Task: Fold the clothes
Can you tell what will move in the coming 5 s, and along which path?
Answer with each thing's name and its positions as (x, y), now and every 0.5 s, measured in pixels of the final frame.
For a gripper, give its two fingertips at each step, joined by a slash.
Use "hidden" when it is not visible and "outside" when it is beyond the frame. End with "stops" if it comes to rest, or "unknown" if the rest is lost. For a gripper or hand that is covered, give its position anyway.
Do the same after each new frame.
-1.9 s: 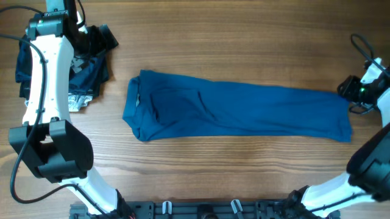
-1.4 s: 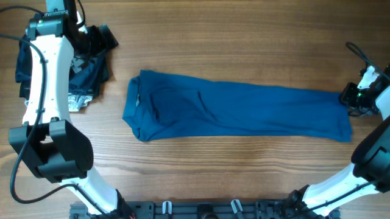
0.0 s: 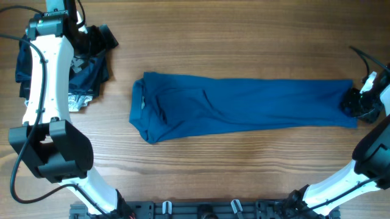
blue t-shirt: (233, 105) (236, 104) (239, 103) (235, 101) (214, 105) stops
robot's right gripper: (340, 107)/(357, 115) (342, 107)/(345, 109) (361, 89)/(362, 89) (301, 67)/(302, 67) (220, 105)/(230, 99) (237, 93)/(254, 87) (257, 114)/(257, 114) (243, 87)/(243, 87) (234, 60)/(241, 59) (234, 91)/(242, 90) (235, 87)/(236, 87)

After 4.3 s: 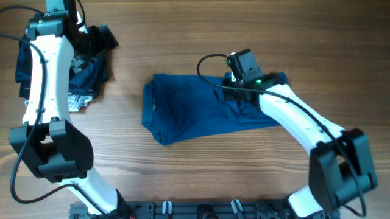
robot's right gripper: (227, 89)/(235, 88) (231, 88)/(241, 87) (223, 78)/(224, 78) (201, 91)/(224, 82) (212, 97)/(222, 96) (215, 97)/(222, 98) (212, 108)/(224, 107) (211, 98)/(225, 97) (221, 110)/(221, 110) (204, 115)/(215, 112) (201, 85)/(214, 82)

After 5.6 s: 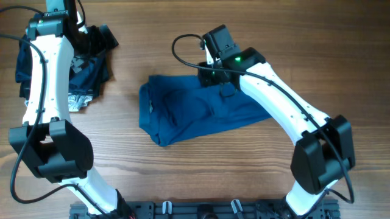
blue t-shirt: (208, 103) (208, 103) (208, 103) (208, 103) (208, 103) (209, 103) (232, 96) (257, 87) (241, 93) (235, 95) (235, 95)
robot's right gripper: (199, 77)/(211, 75) (223, 106)/(223, 106) (205, 72)/(207, 71) (192, 82)/(198, 81) (294, 55)/(307, 53) (266, 89)/(274, 89) (306, 84)/(306, 84) (270, 63)/(270, 63) (202, 87)/(214, 82) (256, 59)/(256, 59) (251, 55)/(254, 55)

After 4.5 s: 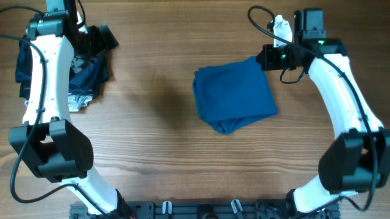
robot's left gripper: (90, 62)/(115, 45) (90, 62)/(115, 45) (90, 62)/(115, 45) (90, 62)/(115, 45) (187, 52)/(188, 52) (213, 69)/(213, 69) (197, 79)/(197, 79) (199, 77)/(199, 77) (225, 115)/(225, 115) (228, 122)/(228, 122) (251, 64)/(252, 64)
robot's right gripper: (256, 59)/(256, 59) (251, 55)/(254, 55) (261, 111)/(261, 111) (291, 76)/(319, 87) (289, 72)/(313, 90) stops

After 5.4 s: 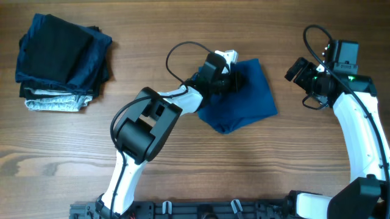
blue t-shirt: (235, 95) (235, 95) (235, 95) (234, 95) (234, 94) (234, 94) (228, 91) (215, 83) (202, 76) (195, 74) (197, 78)
robot's left gripper: (248, 78)/(248, 78) (257, 64)/(258, 65) (267, 56)/(268, 56) (269, 100)/(269, 100) (249, 71)/(249, 71) (229, 77)/(230, 77) (190, 71)/(190, 71) (162, 69)/(162, 69) (180, 98)/(180, 98) (207, 107)/(207, 107) (167, 89)/(189, 90)

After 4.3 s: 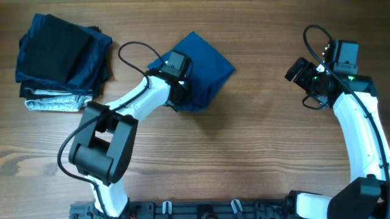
blue t-shirt: (194, 72) (196, 76) (198, 81) (198, 83) (195, 81) (163, 70) (111, 52) (65, 39) (56, 42) (55, 46) (60, 50)
robot's left gripper: (186, 99)/(186, 99) (186, 101)/(200, 98) (155, 79)/(178, 82) (158, 90)/(182, 93) (173, 91)/(175, 91) (142, 68)/(144, 68) (94, 35)/(97, 36) (30, 34)/(32, 34) (30, 55)/(36, 51) (37, 84)/(43, 69) (71, 39)/(71, 39)

